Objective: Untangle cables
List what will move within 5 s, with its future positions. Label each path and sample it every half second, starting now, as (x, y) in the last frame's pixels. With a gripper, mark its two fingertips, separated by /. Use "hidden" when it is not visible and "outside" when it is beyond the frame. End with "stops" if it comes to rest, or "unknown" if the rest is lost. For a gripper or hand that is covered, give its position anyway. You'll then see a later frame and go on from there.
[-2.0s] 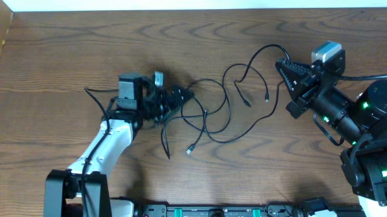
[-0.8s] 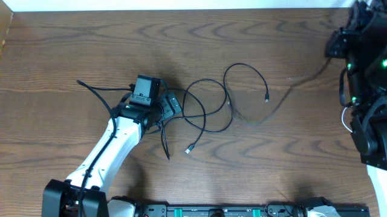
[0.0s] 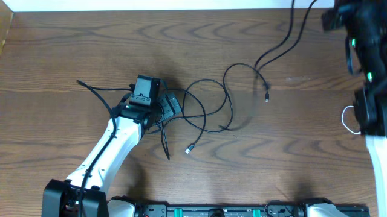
short black cable: (273, 54) (336, 29) (344, 34) (350, 41) (349, 51) (345, 53) (342, 54) stops
robot's left gripper: (152, 117)/(176, 105) (152, 117)/(176, 105) (152, 117)/(176, 105) (152, 117)/(176, 105) (152, 117)/(176, 105) (152, 117)/(176, 105) (152, 117)/(176, 105) (146, 110)/(170, 96) (105, 109)/(129, 90) (97, 126)/(122, 105) (98, 126)/(123, 105)
robot's right gripper: outside outside outside (372, 7)/(374, 7) (341, 12)/(364, 10) (327, 27)/(353, 30) (261, 66)/(285, 69) (216, 90)/(241, 91) (195, 104)/(218, 103) (187, 114)/(213, 110) (177, 118)/(204, 116)

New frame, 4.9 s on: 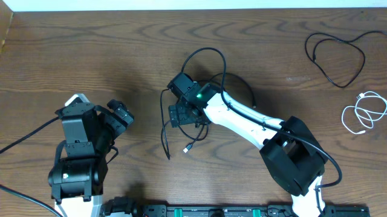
long black cable: (202, 111) (201, 111) (201, 111) (203, 112) (204, 113) (205, 112) (208, 110) (211, 108) (224, 87) (250, 65) (256, 58)
robot's right gripper: (176, 118)/(203, 115) (173, 102)/(201, 102) (161, 120)/(189, 114) (186, 119)/(215, 113) (194, 109)/(222, 111) (195, 115)/(221, 121) (197, 104)/(220, 116) (212, 109)/(212, 109) (233, 80)/(233, 80) (263, 53)/(263, 53) (264, 36)/(264, 36)

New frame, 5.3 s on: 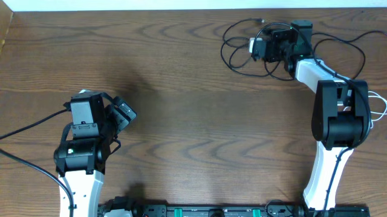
long black cable: (254, 51) (250, 54) (249, 57) stops
robot's right gripper: (259, 47)/(262, 27) (234, 44)/(244, 16) (254, 72)/(260, 43) (242, 72)/(242, 38) (255, 86)/(269, 45) (284, 121)/(311, 87) (287, 154)/(316, 129) (294, 184)/(332, 177) (324, 207)/outside (326, 203)/outside (311, 211)/outside

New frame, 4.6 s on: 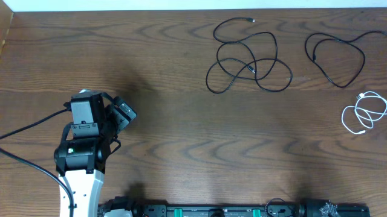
robot's left gripper: (101, 126)/(126, 106) (101, 126)/(126, 106) (101, 126)/(126, 106) (101, 126)/(126, 106) (101, 126)/(126, 106) (101, 126)/(126, 106) (101, 126)/(126, 106) (101, 126)/(126, 106) (101, 131)/(126, 111) (102, 140)/(129, 126) (109, 130)/(138, 125)
robot's right gripper: (326, 203)/outside (305, 215)/outside (289, 212)/(336, 210) (300, 140)/(354, 124) (297, 116)/(333, 113) (299, 119)/(331, 122) stops

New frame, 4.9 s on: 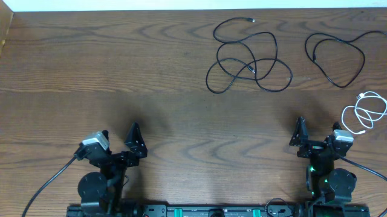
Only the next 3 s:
robot's left gripper: (107, 131)/(136, 124) (108, 120)/(140, 118) (108, 124)/(140, 121) stops

